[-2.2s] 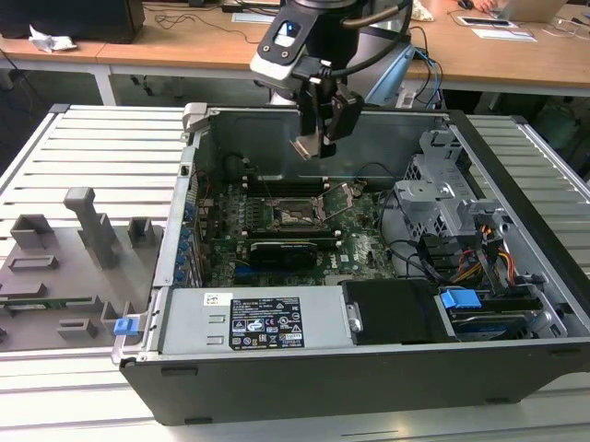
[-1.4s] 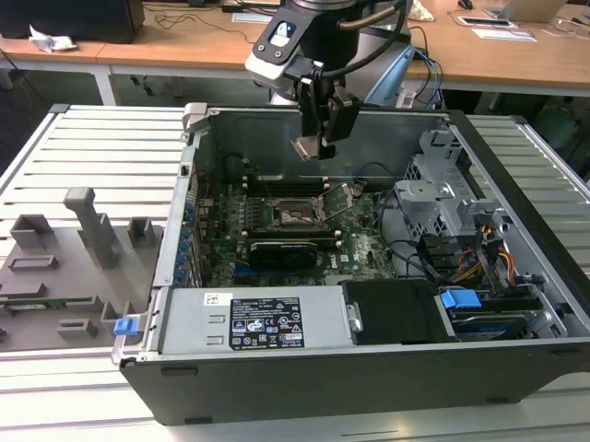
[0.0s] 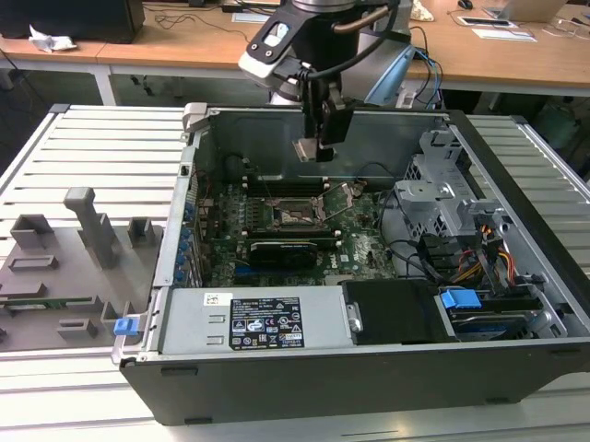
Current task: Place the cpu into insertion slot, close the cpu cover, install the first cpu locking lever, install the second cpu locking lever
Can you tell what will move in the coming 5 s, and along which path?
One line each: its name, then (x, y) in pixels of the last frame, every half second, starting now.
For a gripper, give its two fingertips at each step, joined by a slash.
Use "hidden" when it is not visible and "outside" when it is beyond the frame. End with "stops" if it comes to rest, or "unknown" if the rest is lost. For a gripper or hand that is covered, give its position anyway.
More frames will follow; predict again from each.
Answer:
silver cpu chip: (313, 149) (313, 151) (313, 152) (313, 153) (313, 155) (313, 158) (313, 160) (313, 162) stops
gripper: (322, 164)/(313, 144) (322, 166)/(314, 145) (321, 167)/(315, 146) (321, 168)/(315, 147) (320, 170)/(314, 149) (320, 172)/(314, 152) (319, 176)/(314, 155) (319, 177)/(314, 156) stops

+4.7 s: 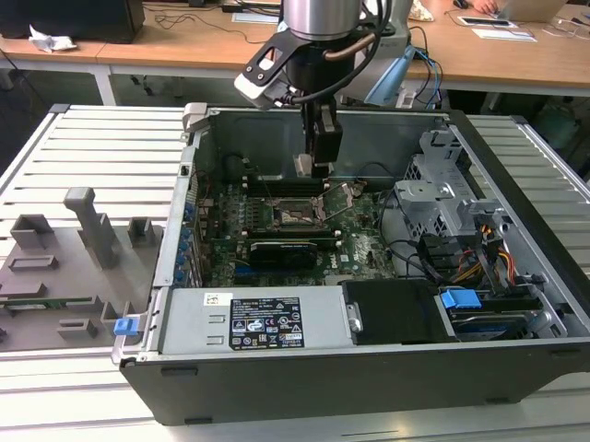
silver cpu chip: (313, 165) (312, 167) (312, 168) (312, 168) (311, 171) (311, 173) (311, 175) (310, 176) stops
gripper: (319, 180)/(313, 159) (319, 182)/(313, 161) (318, 183)/(313, 162) (318, 184)/(313, 163) (318, 186)/(312, 165) (318, 188)/(312, 167) (317, 189)/(312, 169) (317, 191)/(312, 170) stops

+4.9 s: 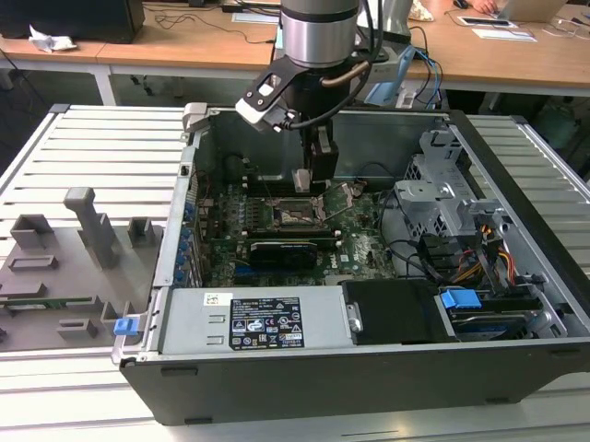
silver cpu chip: (310, 180) (309, 182) (309, 183) (309, 184) (309, 185) (308, 186) (308, 187) (308, 188) stops
gripper: (317, 195)/(311, 174) (316, 196)/(311, 175) (316, 197)/(311, 176) (316, 198)/(311, 177) (316, 199)/(311, 178) (316, 200)/(311, 179) (316, 201)/(310, 181) (315, 203)/(310, 182) stops

